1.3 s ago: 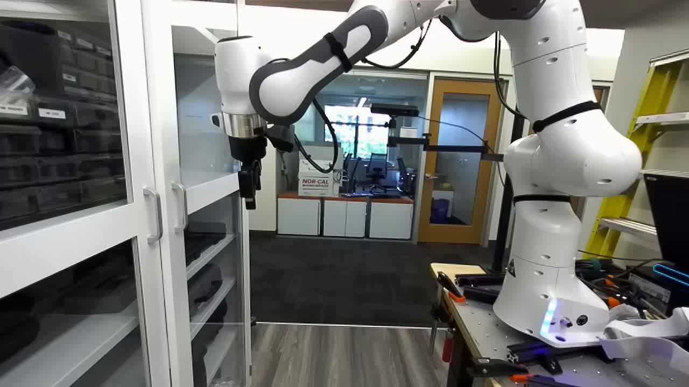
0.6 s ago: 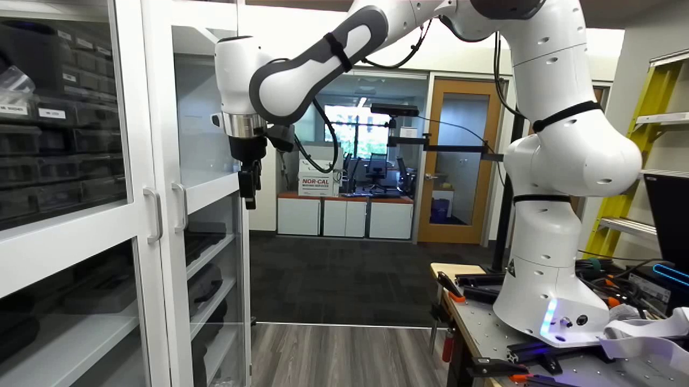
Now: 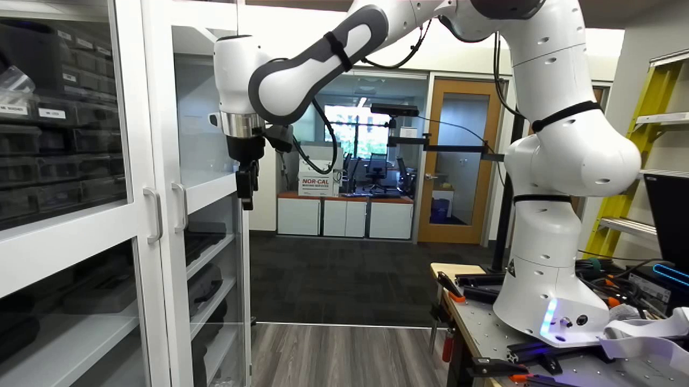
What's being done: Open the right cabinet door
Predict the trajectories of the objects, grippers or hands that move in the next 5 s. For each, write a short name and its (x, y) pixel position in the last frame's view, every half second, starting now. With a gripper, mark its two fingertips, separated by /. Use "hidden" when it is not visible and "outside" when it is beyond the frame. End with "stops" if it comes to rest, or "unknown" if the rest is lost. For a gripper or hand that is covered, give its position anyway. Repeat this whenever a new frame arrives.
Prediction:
gripper: (253, 190)/(248, 208) (245, 188)/(235, 204) (251, 196)/(235, 207) (238, 195)/(218, 203) (228, 195)/(208, 203) (226, 198)/(207, 206) (216, 205)/(195, 214) (205, 203)/(183, 212) (194, 203)/(176, 210) (184, 199)/(177, 202) (183, 200)/(180, 201)

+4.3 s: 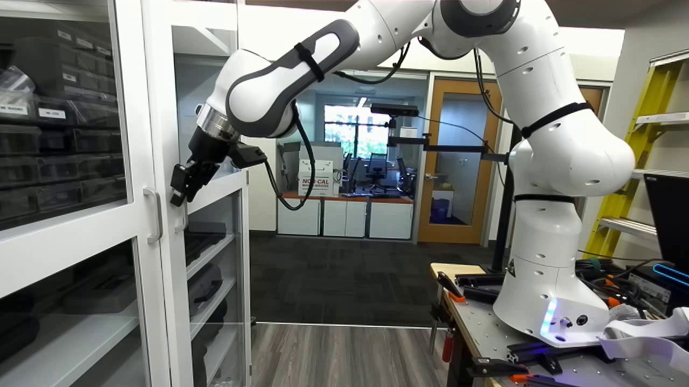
white cabinet door with glass panels: (206, 193) (208, 193) (211, 193) (217, 193) (225, 193) (232, 193) (238, 193) stops
gripper: (187, 199)/(175, 204) (183, 200)/(179, 201) (188, 200)/(186, 202) (203, 201)/(202, 202) (225, 201)/(225, 202) (243, 201)/(243, 202) (251, 201)/(251, 202) (255, 201)/(256, 202) (259, 197)/(258, 200) stops

